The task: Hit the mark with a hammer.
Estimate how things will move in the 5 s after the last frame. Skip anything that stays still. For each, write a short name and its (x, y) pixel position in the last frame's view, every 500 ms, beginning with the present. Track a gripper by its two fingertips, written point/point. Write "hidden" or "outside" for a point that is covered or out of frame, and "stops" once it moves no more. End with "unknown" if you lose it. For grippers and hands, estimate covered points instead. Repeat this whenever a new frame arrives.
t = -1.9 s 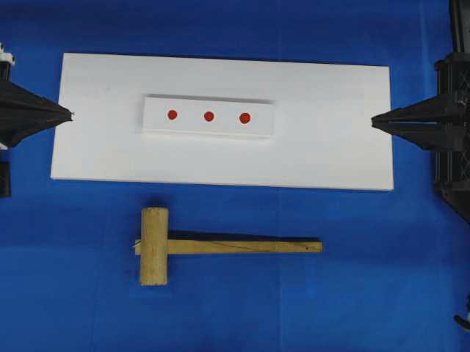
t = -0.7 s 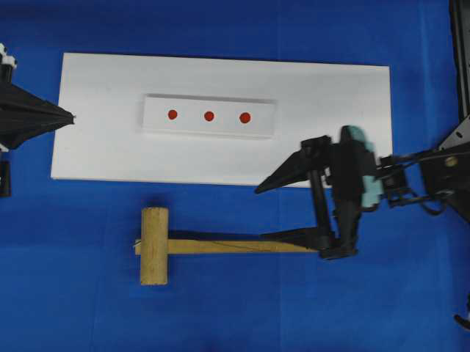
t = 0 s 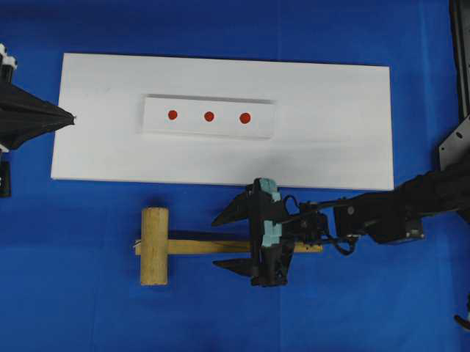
wooden hammer: (228, 246) (228, 246) (228, 244) (228, 241) (227, 216) (225, 162) (223, 127) (224, 122) (224, 118) stops
left gripper: (75, 117)/(75, 124) (76, 117)/(76, 125) (75, 118)/(75, 125) (75, 118)/(75, 125) (75, 118)/(75, 125) (75, 117)/(75, 124) (75, 116)/(75, 123) (75, 115)/(75, 122) (78, 100)/(74, 129) (96, 89)/(93, 132) (127, 86)/(127, 128)
right gripper: (211, 224)/(213, 263) (208, 233)/(209, 269) (210, 232)/(212, 261) (213, 230)/(216, 253) (211, 206)/(214, 225) (205, 151)/(207, 170) (201, 117)/(204, 136) (199, 112)/(204, 132) (198, 109)/(204, 129) stops

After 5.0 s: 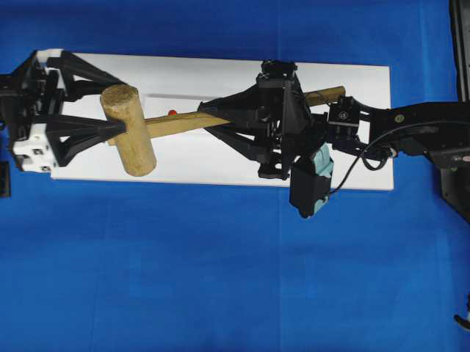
wooden hammer: (223, 117) (223, 117) (224, 115) (223, 114) (219, 115) (219, 118) (219, 123) (219, 125) (219, 125) (220, 126) (244, 124)
left gripper: (126, 86)/(126, 128) (148, 93)/(147, 127) (148, 99)/(148, 125) (149, 100)/(149, 125) (148, 99)/(149, 128) (148, 103)/(148, 136) (148, 109)/(147, 143) (148, 110)/(147, 144) (148, 109)/(147, 144) (147, 101)/(145, 146) (119, 98)/(117, 148)
right gripper: (198, 109)/(203, 128) (198, 108)/(203, 128) (198, 106)/(203, 126) (198, 106)/(204, 126) (207, 107)/(213, 143) (213, 105)/(217, 149) (213, 100)/(214, 145) (209, 112)/(210, 136) (207, 119)/(209, 133) (212, 119)/(212, 132) (238, 118)/(237, 130)

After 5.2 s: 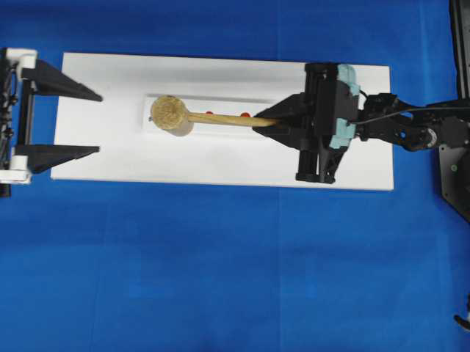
wooden hammer: (258, 122) (253, 122) (242, 105) (245, 117) (255, 108) (275, 102) (287, 111) (304, 108) (322, 106) (318, 131) (324, 115)
left gripper: (102, 99)/(100, 149) (87, 100)/(84, 150) stops
right gripper: (253, 117)/(252, 129) (249, 115)/(247, 128) (239, 98)/(235, 111) (242, 111)/(237, 124) (249, 103)/(244, 116) (268, 97)/(262, 109) (280, 105)/(275, 117) (298, 103)/(292, 115) (315, 100)/(308, 114) (314, 125)/(308, 138) (316, 109)/(311, 122)

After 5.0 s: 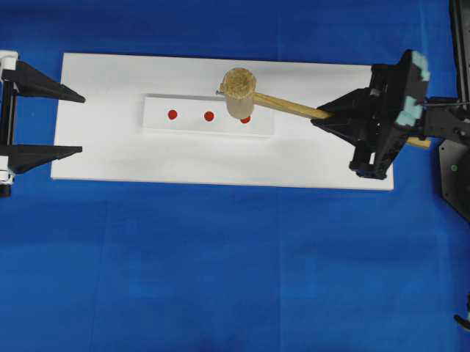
wooden hammer: (324, 114) (319, 116) (263, 124) (239, 127) (239, 127) (238, 127) (238, 129) (238, 132) (233, 137) (230, 137) (230, 136)
left gripper: (85, 100)/(82, 150) (85, 100)/(82, 150) (85, 100)/(82, 150) (95, 101)/(92, 150) (131, 95)/(131, 142) (160, 94)/(162, 135) (169, 99)/(171, 133) (170, 101)/(171, 132) (168, 104)/(170, 134) (169, 115)/(171, 134) (172, 128)/(172, 134)
right gripper: (316, 109)/(311, 122) (311, 110)/(306, 123) (256, 118)/(252, 131) (233, 121)/(229, 134) (233, 121)/(228, 134) (232, 121)/(228, 135) (232, 123)/(228, 136) (232, 120)/(228, 143) (231, 114)/(226, 153) stops

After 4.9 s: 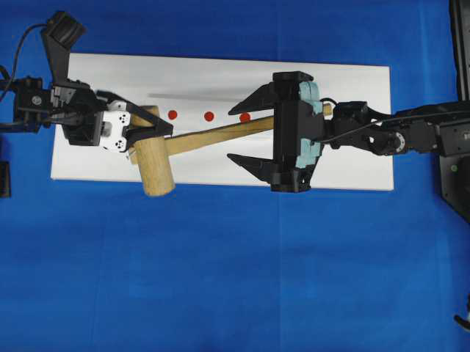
wooden hammer: (230, 134) (228, 147) (227, 149) (228, 148) (234, 147) (275, 138) (276, 152) (266, 174) (241, 209) (222, 238) (225, 241)
left gripper: (173, 126)/(173, 132) (170, 137)/(170, 144) (171, 136)/(171, 143) (176, 136)/(176, 143) (173, 138)/(173, 144) (123, 131)/(133, 142) (116, 123)/(124, 143) (112, 114)/(119, 142) (114, 104)/(119, 139) (115, 95)/(118, 136) (115, 94)/(118, 135)
right gripper: (228, 113)/(227, 155) (225, 114)/(227, 157) (225, 136)/(231, 155) (225, 136)/(230, 155) (233, 136)/(236, 153) (271, 130)/(271, 146) (274, 144)/(273, 160) (265, 166)/(264, 183) (239, 201)/(239, 218) (219, 230)/(219, 247) (222, 232)/(222, 249)

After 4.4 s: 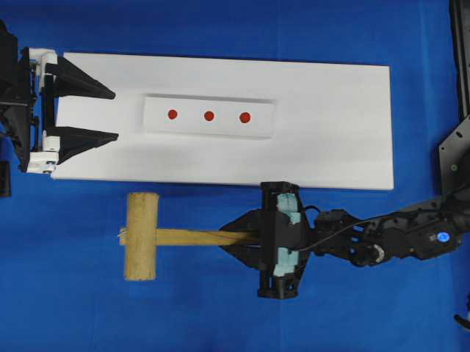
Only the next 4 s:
wooden hammer: (221, 238) (224, 240) (228, 243) (231, 246) stops
left gripper: (115, 95)/(118, 136) (115, 95)/(118, 136) (115, 94)/(118, 135) (115, 93)/(118, 134) (115, 93)/(118, 134) (115, 93)/(118, 134) (110, 93)/(113, 134) (93, 99)/(93, 142) (68, 109)/(66, 153)
right gripper: (219, 230)/(219, 246) (222, 232)/(222, 249) (225, 234)/(225, 251) (227, 234)/(227, 254) (227, 221)/(230, 259) (238, 159)/(238, 204) (274, 104)/(272, 148) (317, 98)/(315, 142) (357, 108)/(356, 152)

